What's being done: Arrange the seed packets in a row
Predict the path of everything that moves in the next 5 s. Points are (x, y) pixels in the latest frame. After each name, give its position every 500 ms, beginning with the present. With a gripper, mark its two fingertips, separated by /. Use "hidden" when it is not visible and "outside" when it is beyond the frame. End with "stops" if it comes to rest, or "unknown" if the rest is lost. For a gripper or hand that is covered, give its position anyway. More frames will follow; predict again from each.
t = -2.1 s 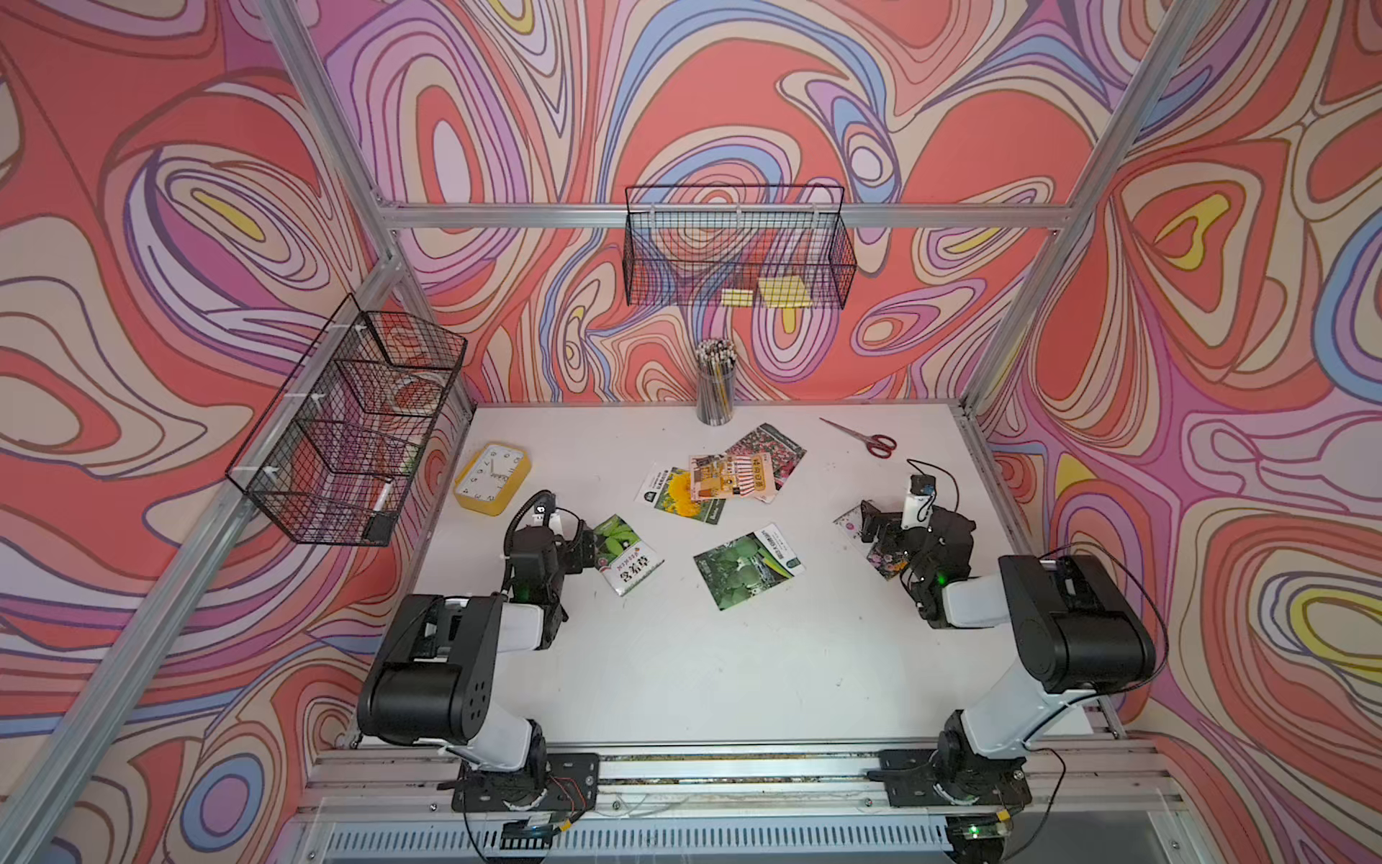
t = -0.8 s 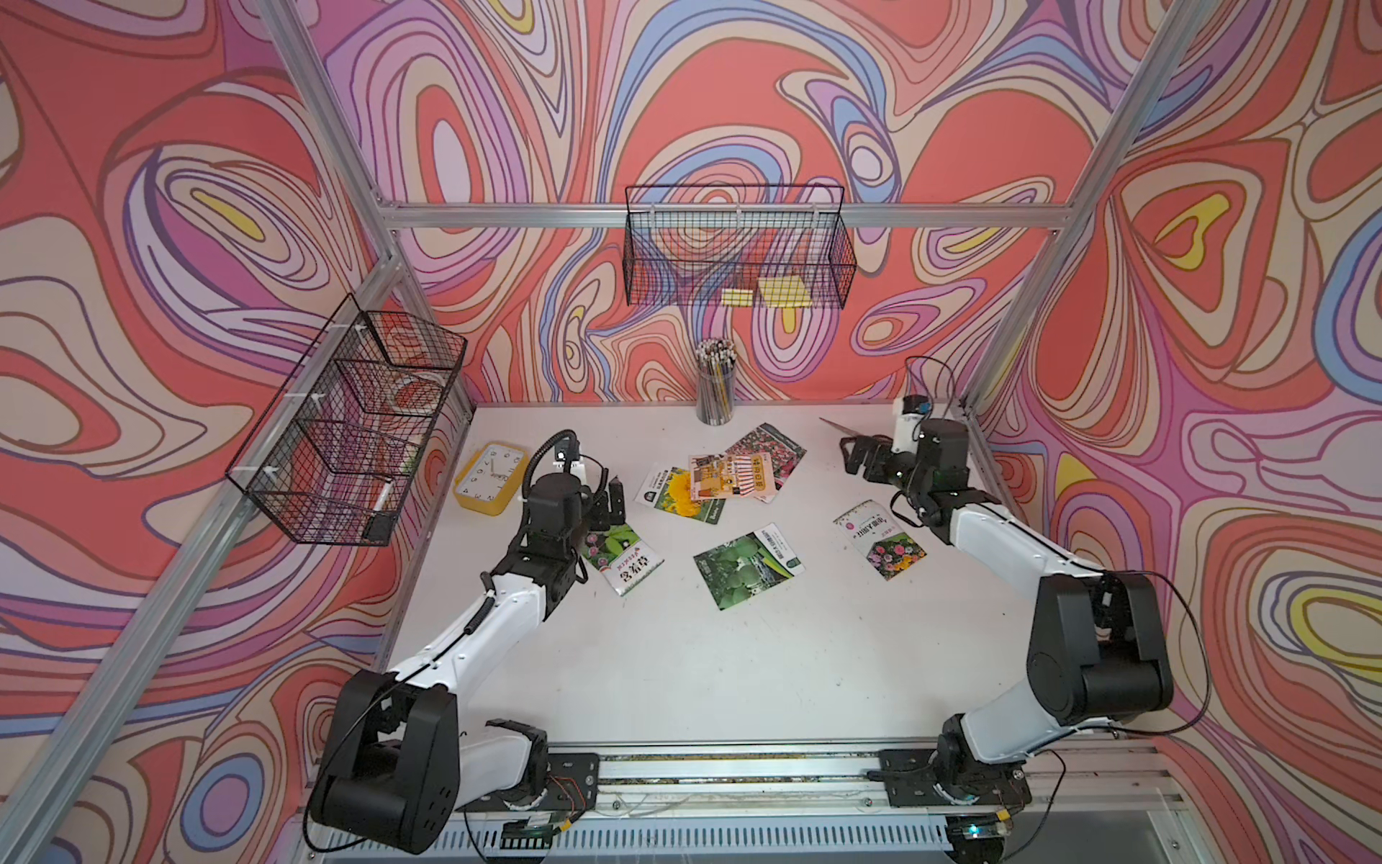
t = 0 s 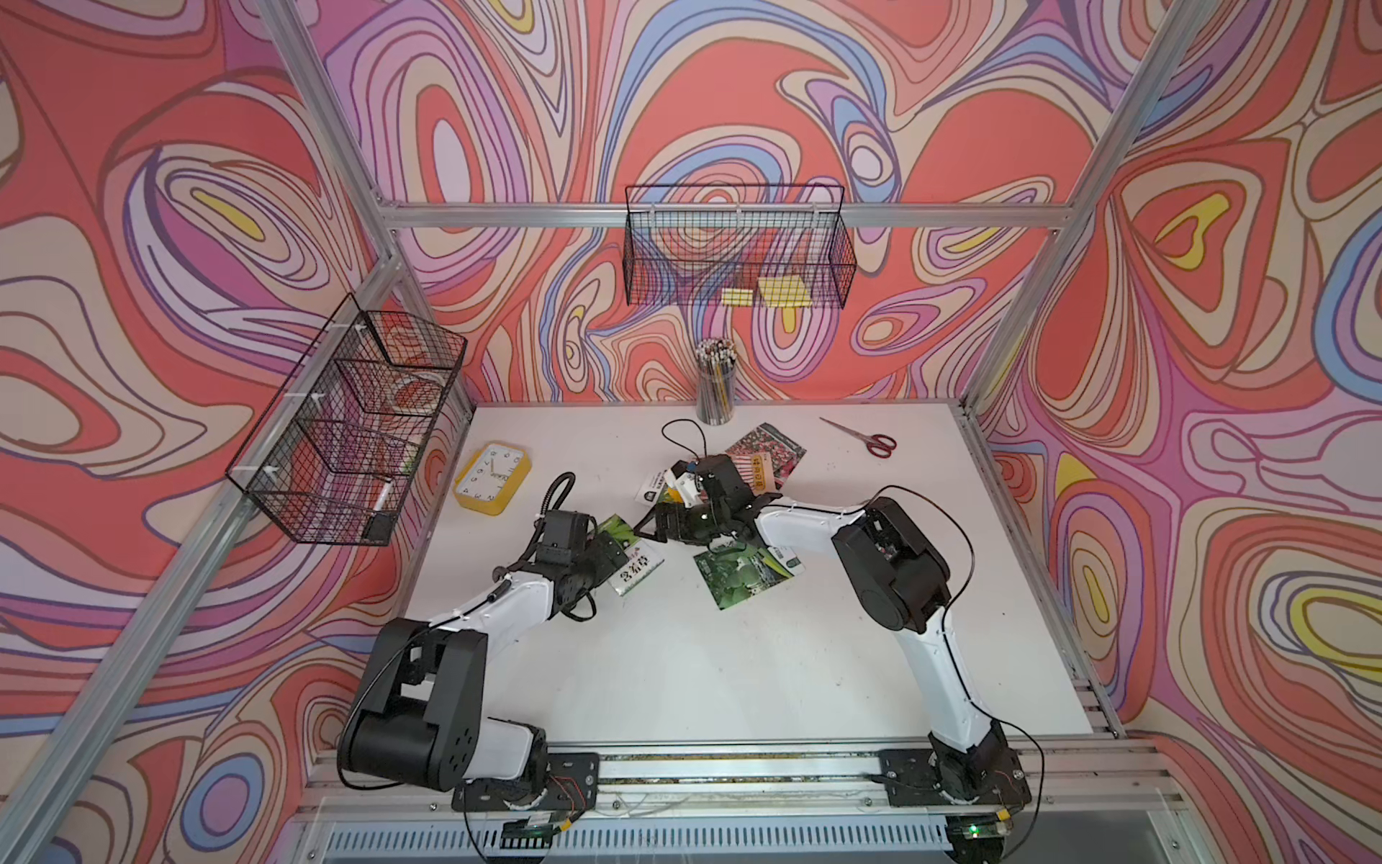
white and green seed packet with large characters: (626, 553) (636, 549) (641, 549) (659, 550) (672, 542) (679, 541) (618, 569) (546, 598) hidden hidden (533, 603)
robot's left gripper: (581, 586)/(619, 553) (610, 552)/(636, 524) (649, 553)/(650, 551) (664, 558)/(665, 557) (680, 541)/(681, 540) (682, 552)/(691, 542) (573, 543)/(621, 516) (517, 566)/(572, 534) (519, 555)/(572, 521) (522, 550)/(574, 517) (549, 549)/(596, 518)
robot's right gripper: (635, 531)/(665, 535) (633, 516)/(659, 524) (636, 528)/(653, 538) (671, 523)/(689, 535) (680, 525)/(691, 539) (687, 530)/(687, 530) (635, 549)/(636, 549) (546, 570)/(547, 571) (541, 592)/(542, 592) (529, 583)/(557, 593) (628, 565)/(661, 577)

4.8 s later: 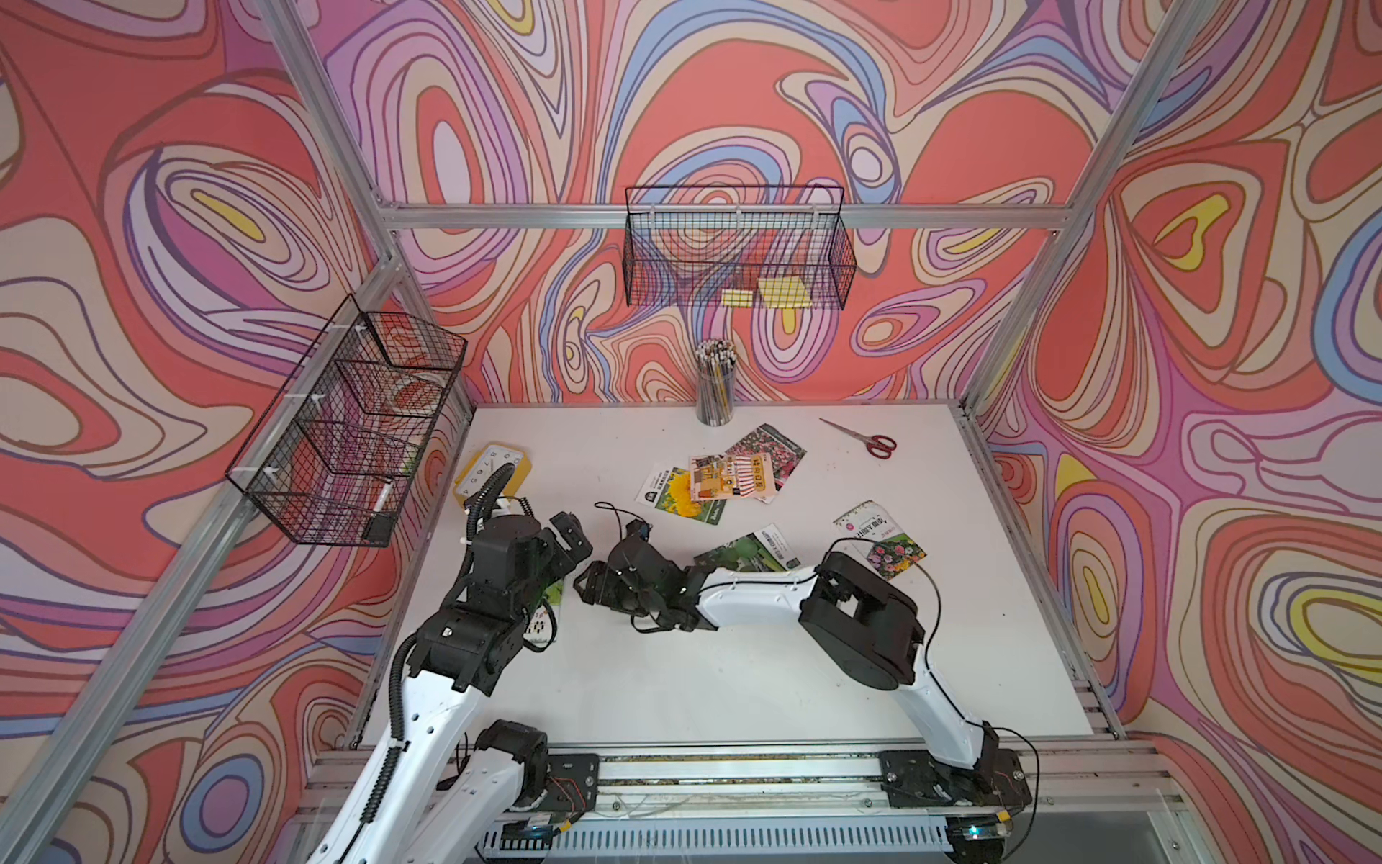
robot's left gripper: (524, 551)/(574, 518) (634, 545)/(673, 526) (681, 549)/(717, 540) (691, 574)/(726, 560) (719, 576)/(747, 560) (727, 575)/(728, 574) (741, 573)/(743, 573) stops
robot's right gripper: (575, 580)/(609, 590) (708, 533)/(738, 551) (777, 548)/(805, 572) (775, 531)/(800, 549) (765, 542)/(782, 555) (770, 547)/(791, 561) (766, 522)/(789, 525) (760, 535)/(774, 537) (760, 538)/(766, 539) stops

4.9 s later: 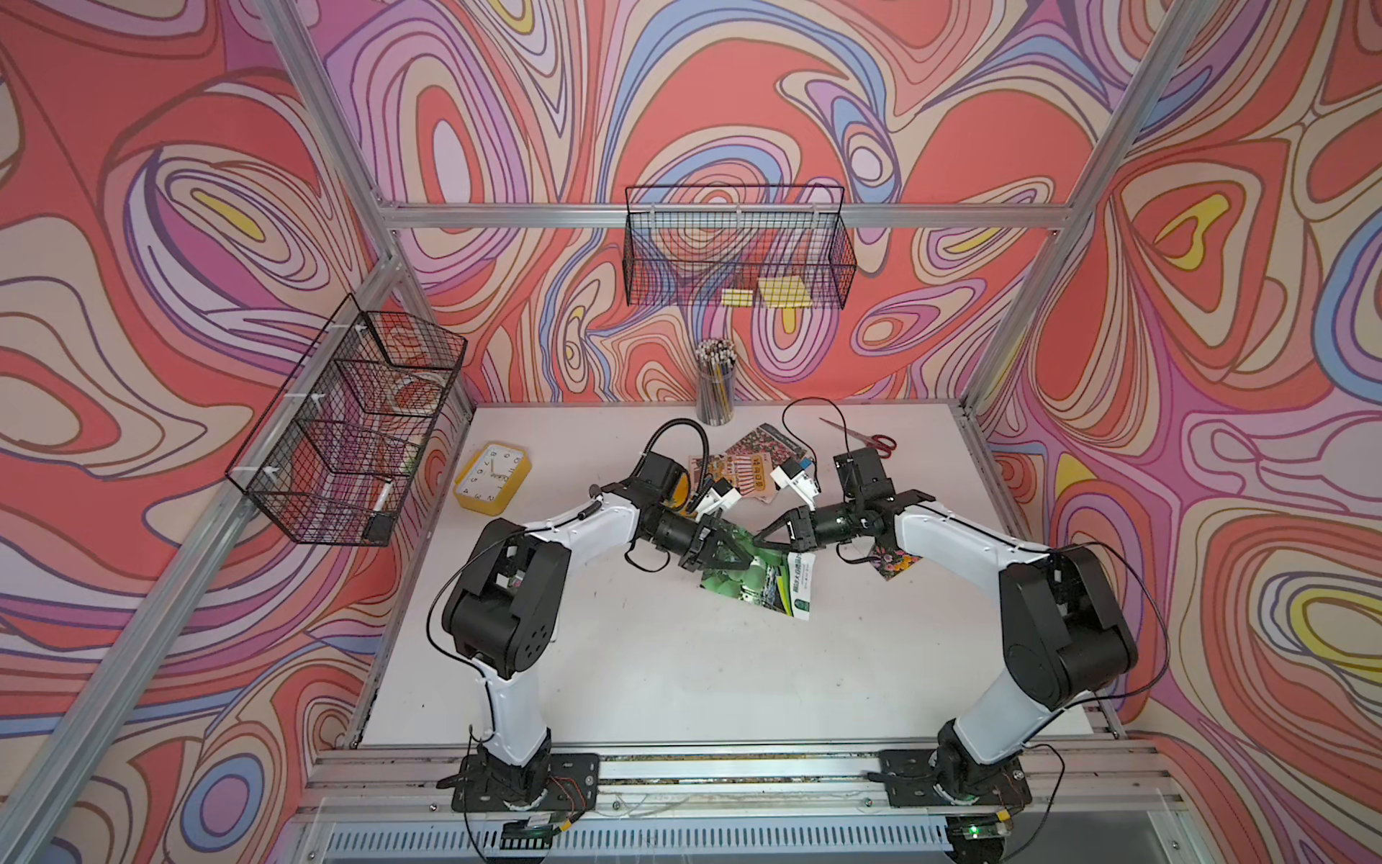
dark green leafy seed packet: (758, 572) (752, 571) (745, 527) (745, 513) (749, 511) (749, 522) (745, 535) (678, 565) (610, 588) (589, 594) (589, 600)
robot's left gripper: (748, 566)/(749, 565) (719, 545)/(742, 529) (704, 575)/(729, 553) (733, 543)/(744, 527) (746, 527)/(746, 526) (741, 524)/(742, 524) (739, 543)/(739, 543) (614, 530)/(656, 507) (534, 544)/(583, 512) stops
robot's right gripper: (753, 542)/(756, 542) (760, 543)/(760, 543) (759, 499)/(760, 499) (757, 485)/(757, 485) (760, 486)/(762, 487) (764, 511)/(777, 521) (756, 509)/(756, 510) (678, 526)/(679, 527) (619, 567)/(619, 567) (606, 570)/(606, 570) (591, 564)/(614, 576)

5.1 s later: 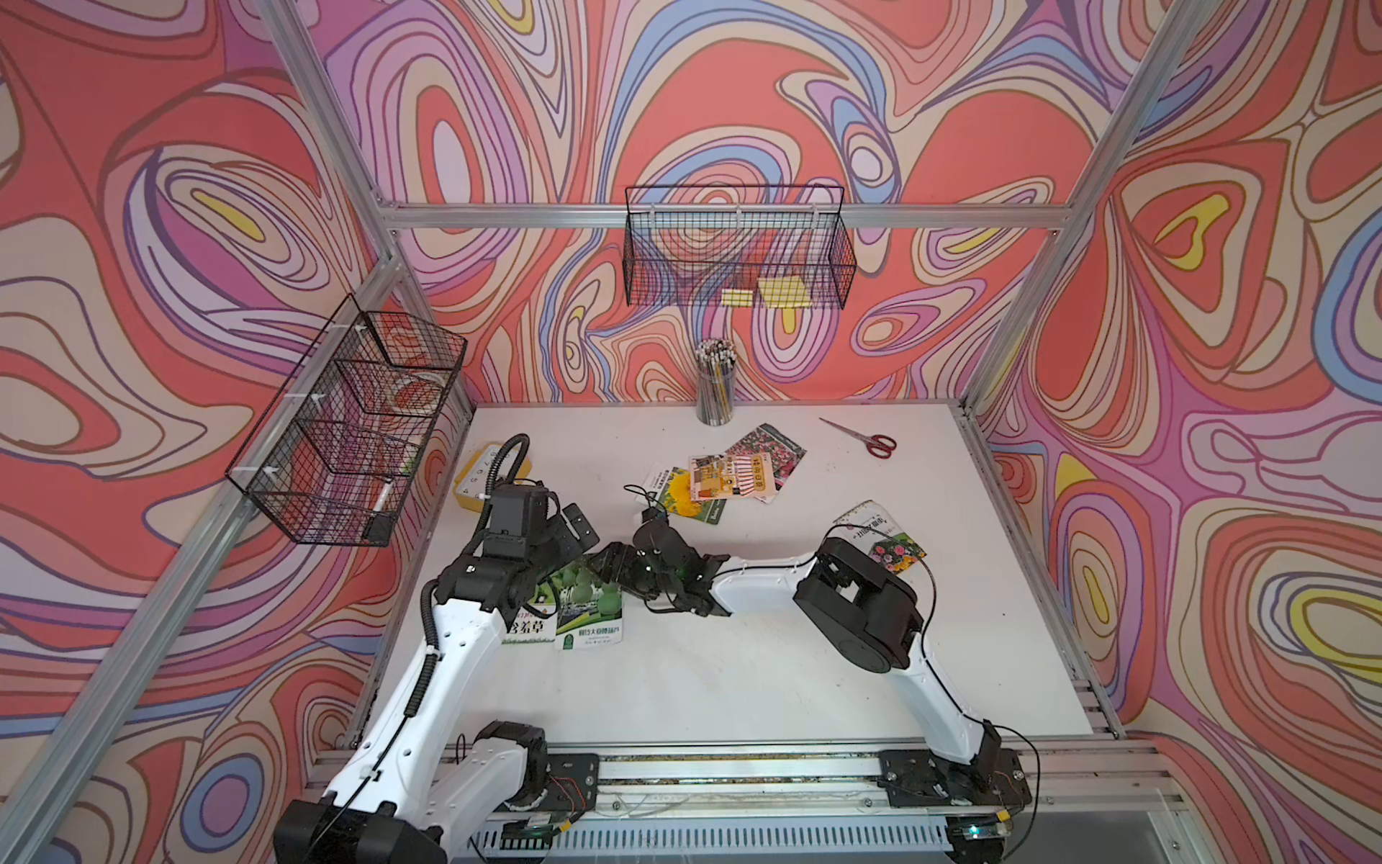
orange striped seed packet: (732, 475) (732, 475) (732, 475) (732, 478) (727, 488) (730, 484) (738, 475) (742, 475) (739, 497) (685, 559) (658, 587)
robot's left gripper: (536, 555)/(585, 522) (585, 544)/(626, 515) (646, 474)/(679, 454) (687, 475)/(716, 456) (709, 482)/(712, 479) (707, 479)/(708, 478) (723, 478)/(724, 477) (724, 475)/(725, 474) (654, 481)/(689, 455) (619, 501)/(662, 477) (615, 513)/(658, 488)
robot's right gripper: (589, 562)/(615, 575) (648, 510)/(690, 523) (731, 441)/(767, 457) (746, 443)/(775, 460) (749, 455)/(765, 468) (773, 467)/(788, 489) (754, 477)/(759, 499) (743, 486)/(743, 489) (743, 504)/(744, 504) (693, 570)/(694, 571) (669, 592)/(670, 592)

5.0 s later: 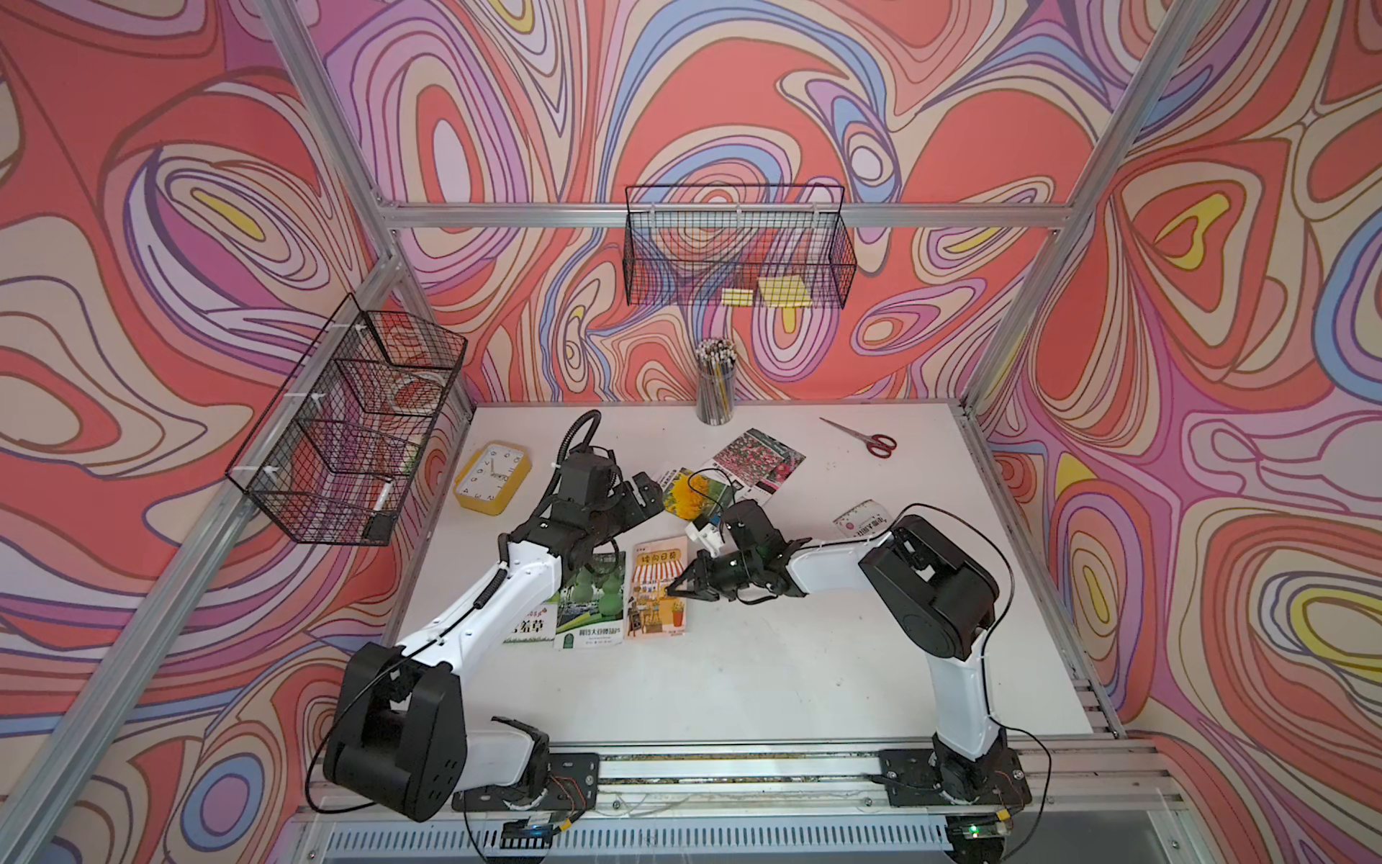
robot's left gripper: (615, 513)/(658, 489) (617, 514)/(660, 489) (619, 517)/(662, 493) (627, 525)/(668, 500) (632, 512)/(664, 482) (650, 511)/(676, 479) (669, 506)/(684, 487) (682, 506)/(683, 504) (681, 511)/(694, 495) (657, 520)/(684, 497) (670, 510)/(695, 488)
robot's right gripper: (668, 592)/(669, 592) (666, 598)/(670, 599) (656, 590)/(679, 595) (682, 586)/(717, 583) (703, 483)/(735, 488) (700, 470)/(729, 477) (698, 480)/(716, 489) (708, 494)/(711, 497) (706, 489)/(718, 500) (707, 491)/(720, 501) (699, 499)/(708, 505)

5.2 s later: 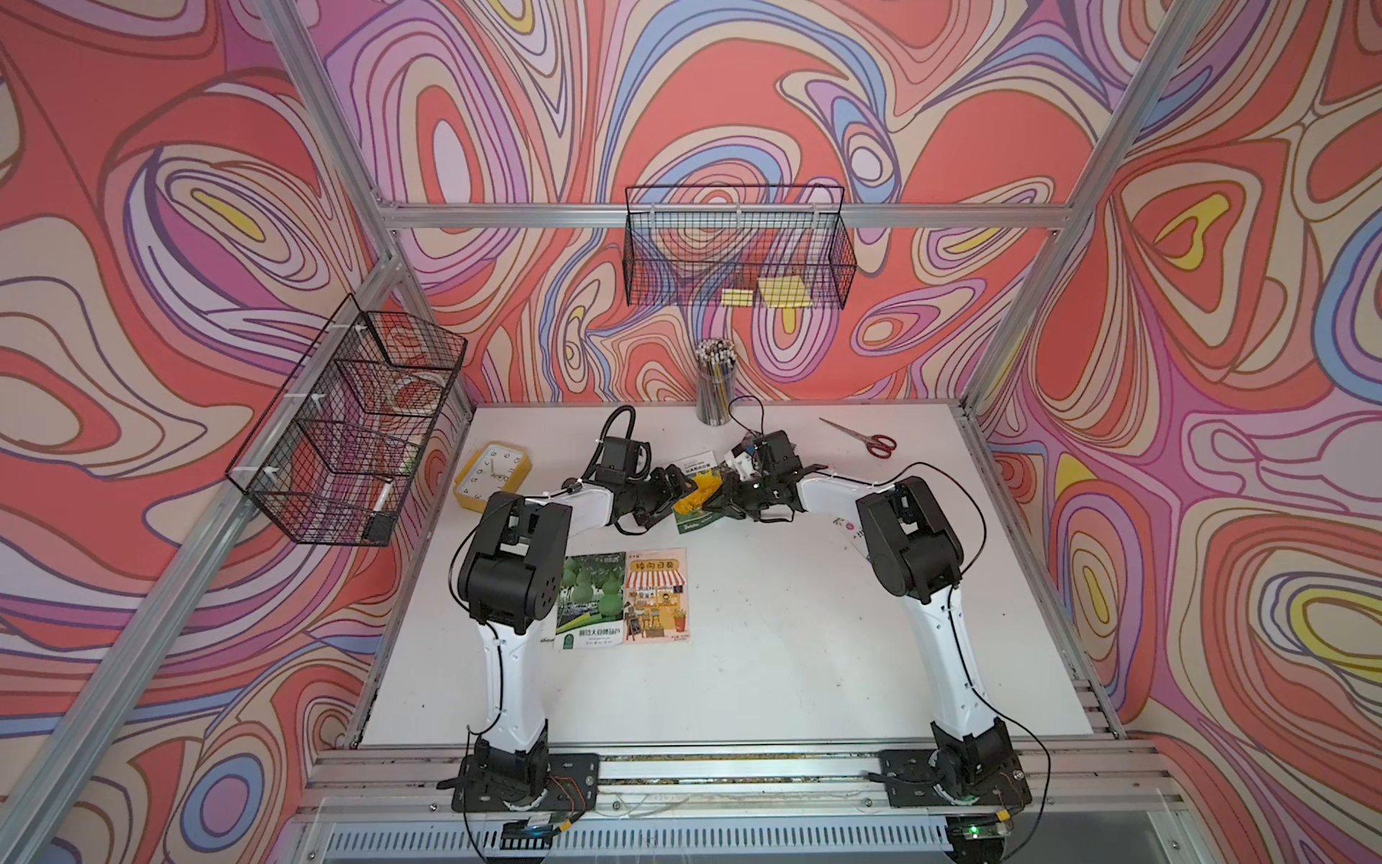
yellow flower seed packet: (695, 495) (719, 483) (726, 520) (710, 566) (717, 572) (717, 581) stops
robot's left gripper: (673, 510)/(697, 488) (670, 521)/(695, 497) (667, 524)/(694, 501) (665, 531)/(695, 510) (663, 532)/(693, 511) (663, 534)/(693, 512) (663, 534)/(694, 512) (662, 536)/(693, 515) (673, 506)/(712, 487) (672, 495)/(708, 475) (708, 498)/(730, 476)
robot's right gripper: (704, 505)/(707, 507) (724, 497)/(724, 497) (727, 560)/(727, 560) (714, 586)/(714, 587) (721, 593)/(722, 593) (721, 602)/(721, 602) (717, 605)/(728, 610) (729, 607)/(765, 617) (748, 506)/(793, 522) (743, 459)/(775, 480) (731, 442)/(755, 464)

